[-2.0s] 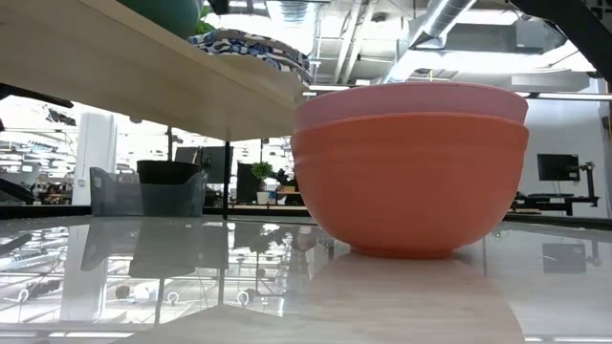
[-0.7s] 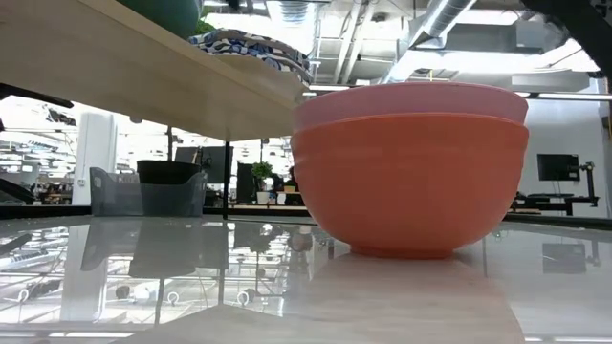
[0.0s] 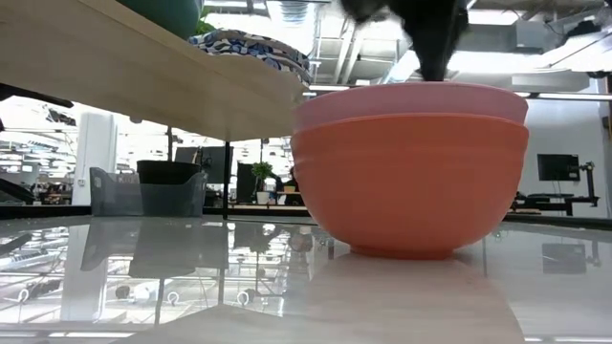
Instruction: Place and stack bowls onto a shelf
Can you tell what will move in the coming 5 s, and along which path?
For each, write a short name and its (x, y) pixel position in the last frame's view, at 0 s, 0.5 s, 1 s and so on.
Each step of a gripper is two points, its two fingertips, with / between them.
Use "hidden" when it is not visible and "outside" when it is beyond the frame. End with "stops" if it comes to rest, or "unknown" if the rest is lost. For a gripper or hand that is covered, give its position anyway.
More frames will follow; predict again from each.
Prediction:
pink bowl: (410, 156) (410, 156) (408, 154) (394, 150) (392, 149) (392, 149) (393, 147) (404, 133) (353, 24) hidden hidden
orange bowl: (409, 183) (409, 183) (407, 183) (392, 181) (390, 181) (390, 181) (391, 180) (403, 175) (396, 183) stops
right gripper: (431, 87)/(436, 93) (481, 122)/(488, 139) (446, 147)/(463, 162) (435, 144)/(454, 160) (433, 145)/(444, 155) (432, 145)/(440, 154) (430, 143)/(436, 150) (435, 114)/(441, 120) outside outside outside

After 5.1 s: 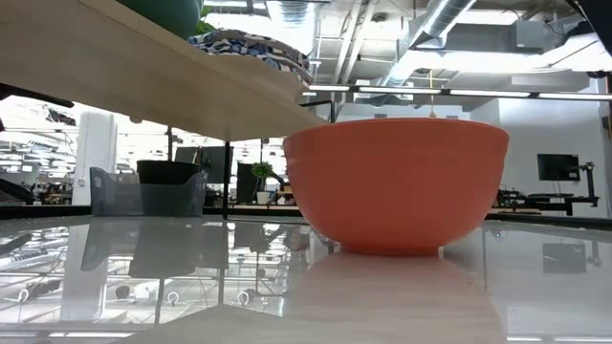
orange bowl: (395, 184) (395, 184) (395, 184) (395, 184) (395, 184) (395, 184) (395, 184) (395, 184) (388, 182) (361, 2) hidden
green bowl: (150, 4) (153, 4) (157, 6) (166, 9) (170, 11) stops
right gripper: outside outside outside outside outside outside outside (427, 183)/(442, 192) (413, 182)/(419, 188) outside outside

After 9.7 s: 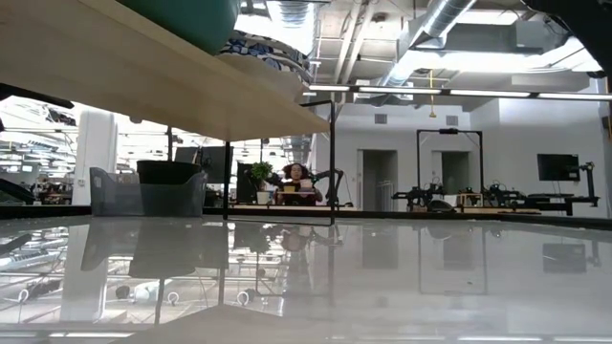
right gripper: outside outside outside outside outside outside outside outside (502, 25)/(512, 13) (500, 63)/(510, 52) (491, 76)/(503, 65)

